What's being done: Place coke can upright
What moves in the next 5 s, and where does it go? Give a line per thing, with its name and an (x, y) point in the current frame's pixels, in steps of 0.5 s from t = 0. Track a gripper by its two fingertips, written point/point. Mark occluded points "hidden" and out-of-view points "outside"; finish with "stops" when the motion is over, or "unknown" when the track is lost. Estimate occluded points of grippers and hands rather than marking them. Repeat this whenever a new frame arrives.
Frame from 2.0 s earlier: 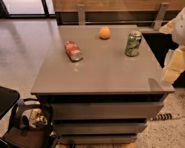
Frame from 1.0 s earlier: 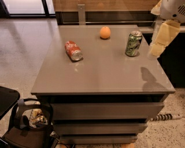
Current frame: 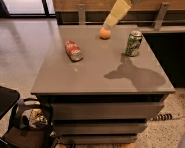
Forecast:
robot gripper: (106, 28)/(125, 6) (90, 24)/(115, 7) (82, 24)/(110, 8) (78, 26)/(106, 10) (70, 30)/(99, 14) (62, 34)/(92, 18) (57, 42)/(87, 26) (56, 46)/(87, 34) (54, 48)/(86, 37) stops

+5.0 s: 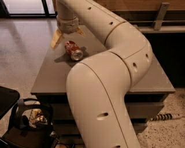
red coke can: (73, 51) (73, 51) (73, 51) (73, 51) (73, 51) (74, 50) (74, 50) (74, 48) (76, 42) (78, 34) (77, 28)
robot gripper: (53, 48)/(85, 36) (54, 49)/(86, 38) (54, 51)/(86, 39) (56, 54)/(86, 42) (60, 57)/(87, 46) (65, 57)/(82, 48) (68, 56)/(80, 49) (68, 54)/(80, 46) (70, 49)/(83, 40) (72, 41)/(84, 31) (69, 35)/(81, 25)

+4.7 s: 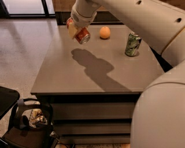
red coke can: (78, 31) (76, 26) (74, 26) (73, 27) (71, 29) (68, 30) (69, 34) (71, 38) (72, 40) (74, 42) (74, 42)
robot gripper: (71, 38)/(83, 27) (68, 33)/(79, 23) (66, 32)/(77, 22) (65, 33)/(74, 23) (63, 34)/(72, 24) (60, 35)/(69, 25) (61, 38)/(70, 29) (63, 42)/(72, 33) (65, 43)/(74, 35) (66, 44)/(75, 37) (67, 45)/(76, 37)

